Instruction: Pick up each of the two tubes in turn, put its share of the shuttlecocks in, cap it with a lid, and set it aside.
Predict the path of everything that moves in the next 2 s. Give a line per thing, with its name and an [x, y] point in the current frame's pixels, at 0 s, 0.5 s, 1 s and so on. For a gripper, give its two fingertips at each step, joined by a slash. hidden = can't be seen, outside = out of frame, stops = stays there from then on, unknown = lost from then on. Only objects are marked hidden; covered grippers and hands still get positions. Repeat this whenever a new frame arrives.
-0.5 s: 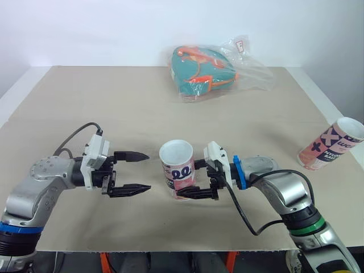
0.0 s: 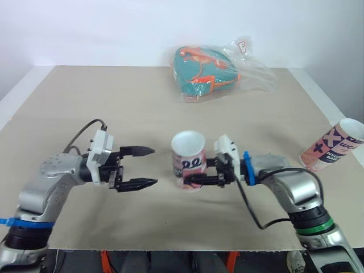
pink patterned shuttlecock tube with white lid: [189, 160] [233, 147] [277, 135] [285, 135] [284, 135]
left gripper: [155, 151]/[158, 180] [174, 136]/[182, 161] [193, 120]/[206, 141] [199, 114]/[213, 134] [197, 115]/[211, 134]
right gripper: [183, 181]/[188, 163] [221, 163]/[232, 150] [259, 144]/[276, 137] [257, 150]/[279, 146] [263, 166]/[284, 162]

